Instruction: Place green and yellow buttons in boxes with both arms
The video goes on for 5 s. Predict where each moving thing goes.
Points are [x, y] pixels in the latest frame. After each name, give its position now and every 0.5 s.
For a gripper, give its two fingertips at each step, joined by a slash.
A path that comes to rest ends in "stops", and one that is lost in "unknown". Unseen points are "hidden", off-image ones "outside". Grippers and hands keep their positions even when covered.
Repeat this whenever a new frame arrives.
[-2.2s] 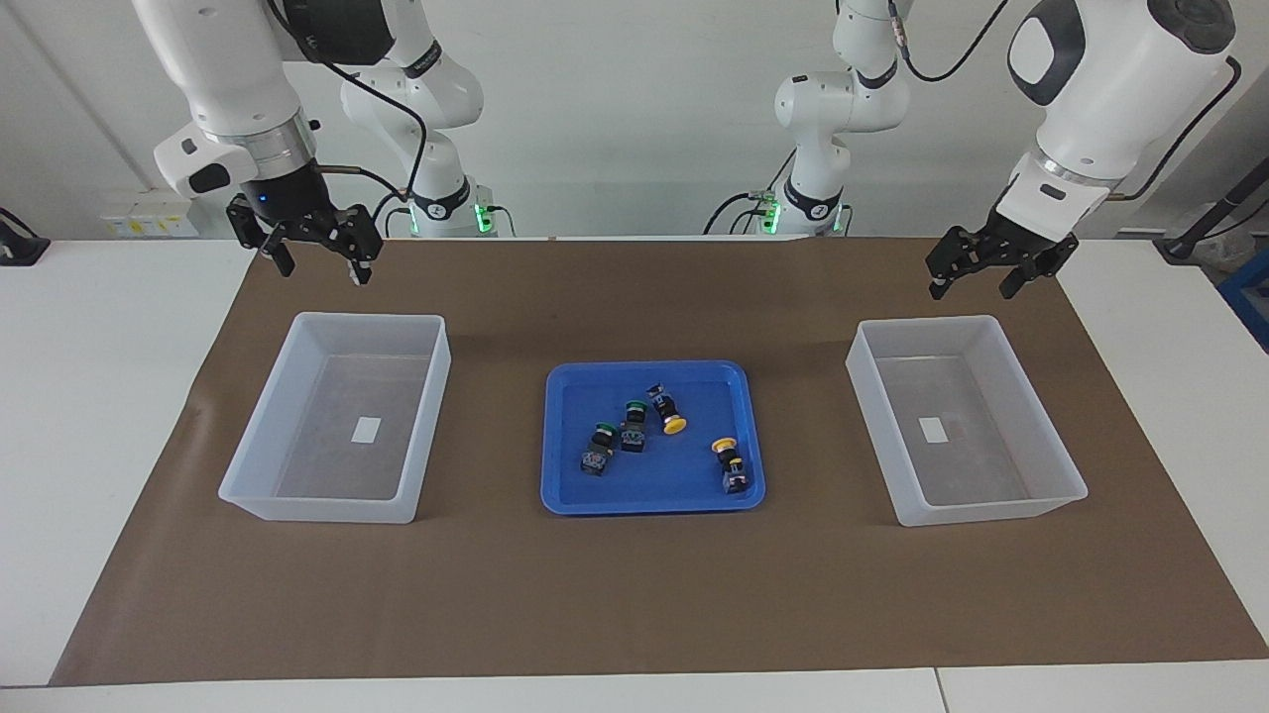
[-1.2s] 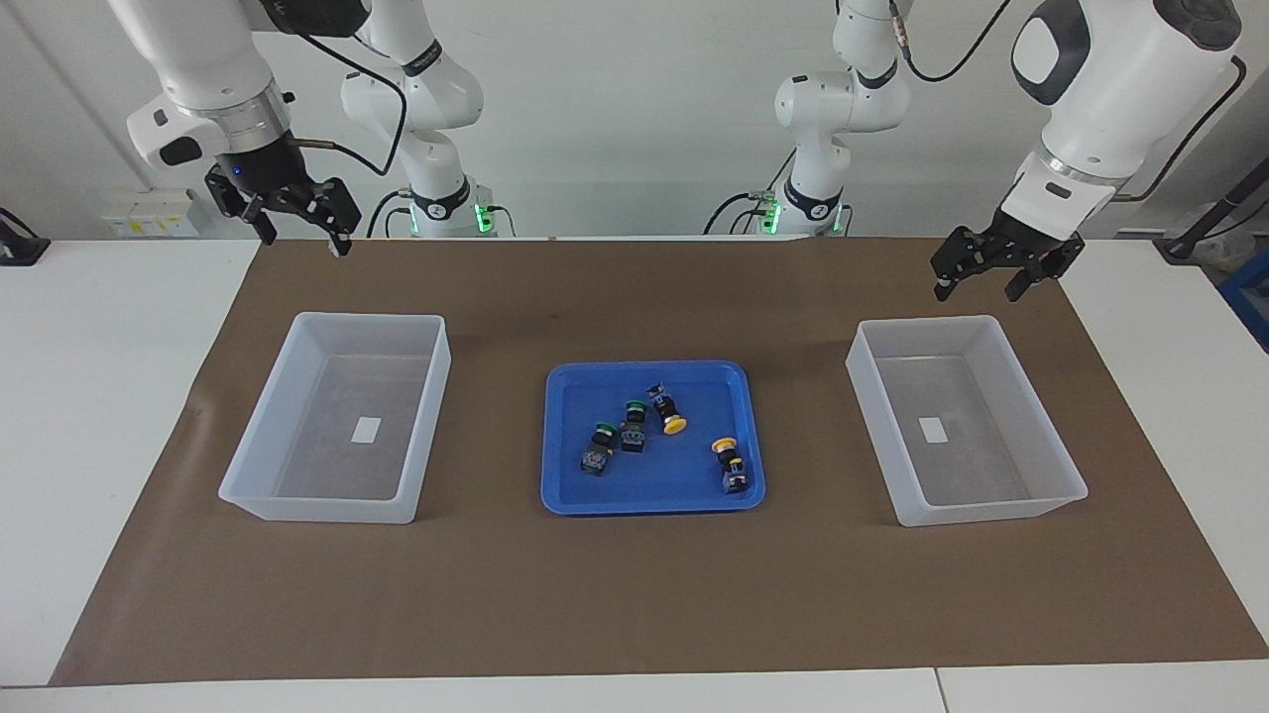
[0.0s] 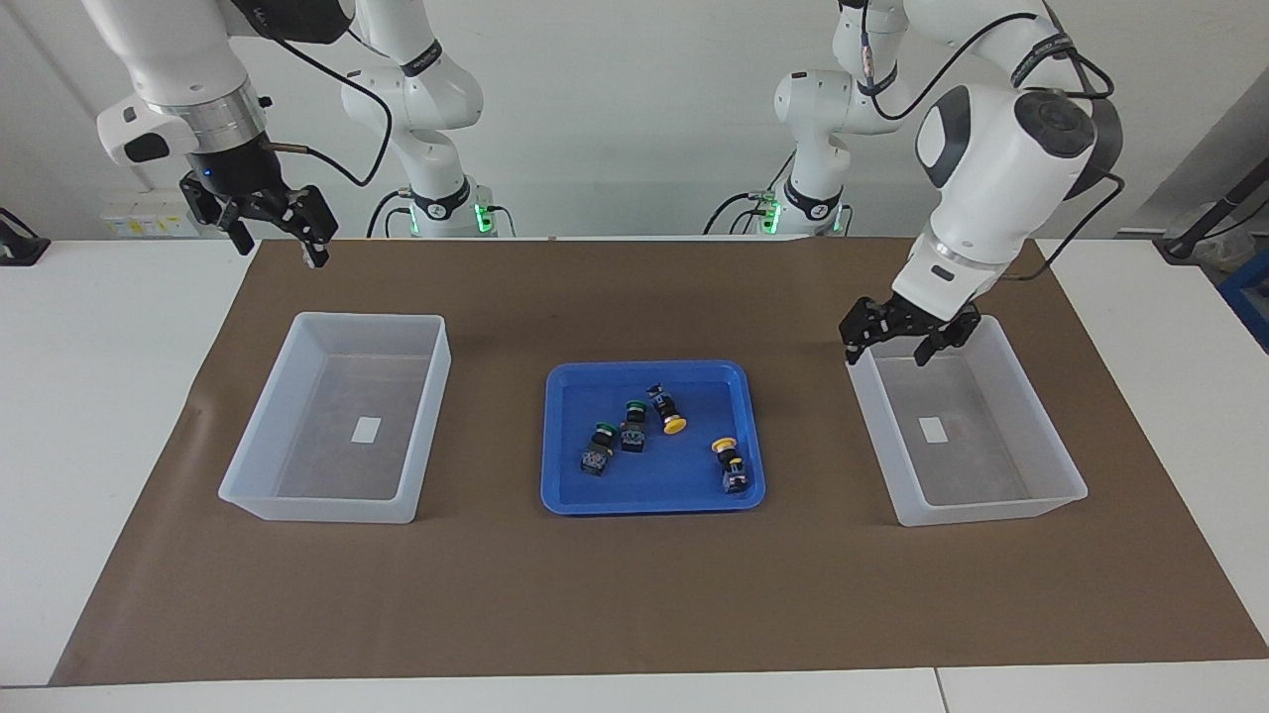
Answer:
yellow button: [730, 463] [730, 463] [730, 463] [730, 463] [730, 463] [733, 464] [741, 465] [844, 453] [942, 444] [980, 442] [953, 448]
robot's left gripper: [810, 389]/[872, 387] [724, 442]/[780, 437] [717, 462]/[770, 456] [706, 465]/[751, 459] [697, 462]/[735, 456] [707, 463]/[728, 460] [720, 461]/[740, 457] [817, 446]/[839, 440] [959, 430]/[983, 428] [950, 433]/[971, 432] [925, 446]/[946, 446]
robot's right gripper: [249, 250]/[319, 261] [249, 250]/[319, 261] [249, 250]/[319, 261] [256, 250]/[325, 261] [323, 293]/[394, 297] [413, 364]/[478, 366] [495, 422]/[554, 426] [558, 437]/[615, 437] [571, 454]/[625, 454] [571, 453]/[623, 458] [575, 457]/[613, 462]

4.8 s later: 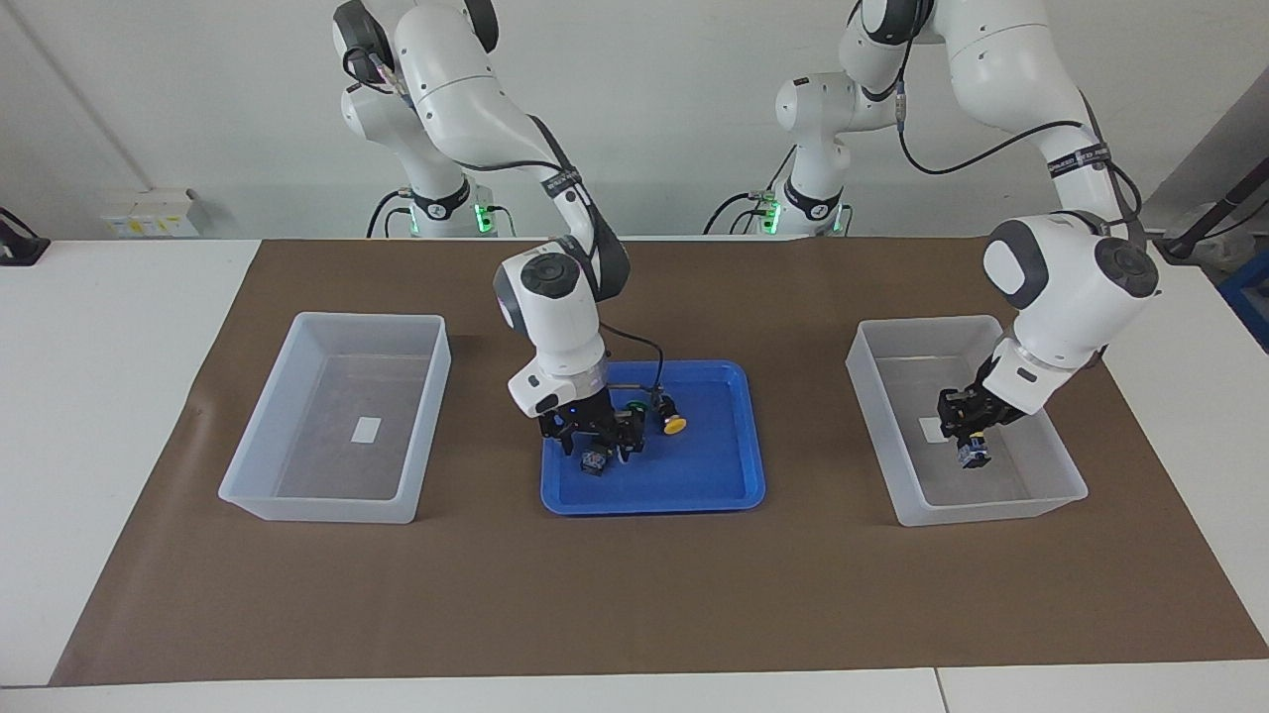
yellow button: [970, 442] [927, 458] stops
yellow button: [666, 410] [672, 412] [672, 412] [672, 412] [672, 412] [672, 412] [672, 412] [672, 412] [673, 412] [685, 415] [764, 422]
green button: [599, 450] [595, 450] [586, 439] [423, 410] [313, 423] [341, 430] [353, 438] stops
robot's left gripper: [935, 439]/[956, 439] [907, 454]/[928, 455] [905, 454]/[932, 455] [933, 438]/[985, 443] [870, 424]/[917, 426] [746, 422]/[785, 412] [678, 427]/[708, 412] [660, 426]/[689, 413] [664, 424]/[679, 417] [676, 431]/[691, 424] [792, 442]/[809, 433]
robot's right gripper: [571, 454]/[620, 460] [584, 458]/[609, 461] [542, 422]/[569, 426] [356, 411]/[386, 413] [313, 436]/[341, 436] [334, 439]/[361, 438] [305, 438]/[364, 438] [287, 378]/[355, 377] [262, 295]/[334, 296] [254, 275]/[327, 281] [377, 315]/[447, 319]

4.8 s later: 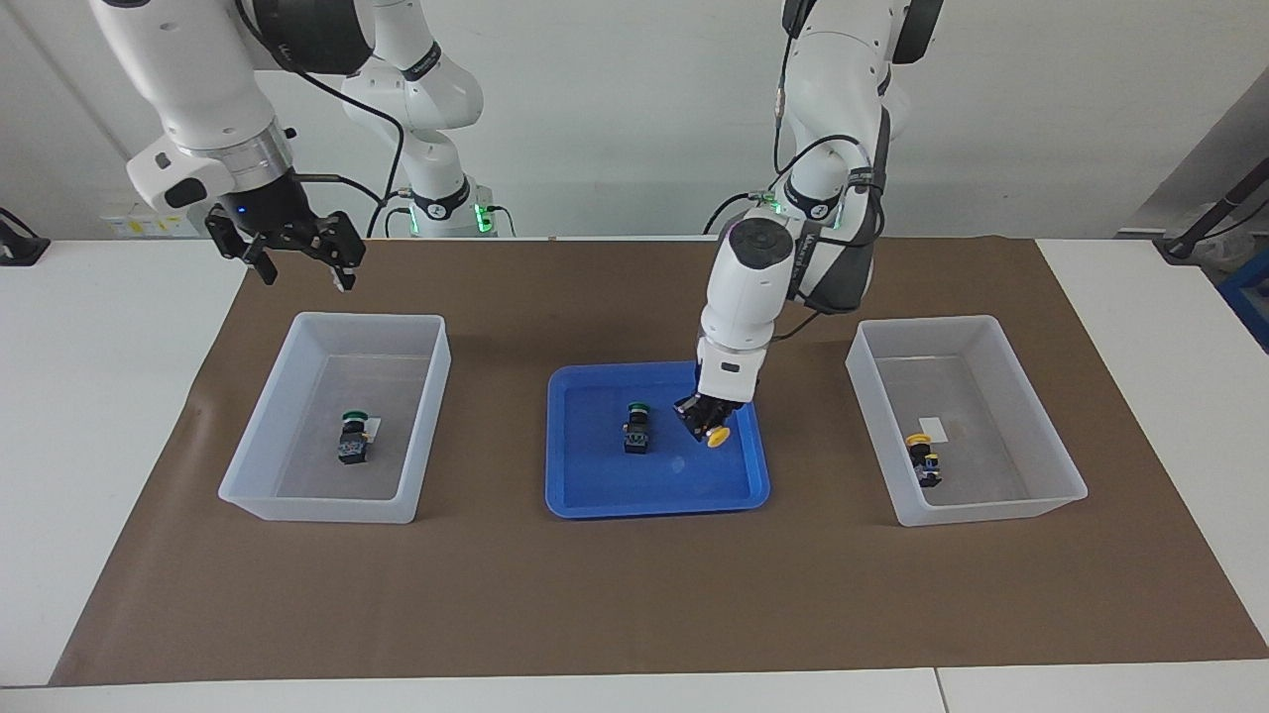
yellow button: [708, 422] [850, 423] [964, 427] [987, 437] [968, 446] stops
green button: [637, 428] [637, 428] [637, 428] [637, 428] [636, 427] [597, 415] [404, 373] [366, 388] [376, 398] [385, 400] [387, 400]
robot's left gripper: [732, 442]/[748, 433] [888, 432]/[906, 427] [996, 426]/[1016, 426] [970, 444]/[989, 445] [957, 453]/[975, 453] [951, 452]/[991, 453] [969, 420]/[1021, 425] [973, 333]/[1033, 338] [937, 274]/[997, 279] [917, 289]/[983, 293] [937, 281]/[1005, 283]
robot's right gripper: [309, 288]/[381, 293] [486, 371]/[550, 375] [583, 418]/[640, 420] [609, 431]/[663, 433] [620, 435]/[650, 436] [589, 415]/[614, 417] [400, 369]/[430, 371] [352, 395]/[378, 395] [357, 397]/[384, 398] [334, 397]/[391, 398] [298, 366]/[362, 372]

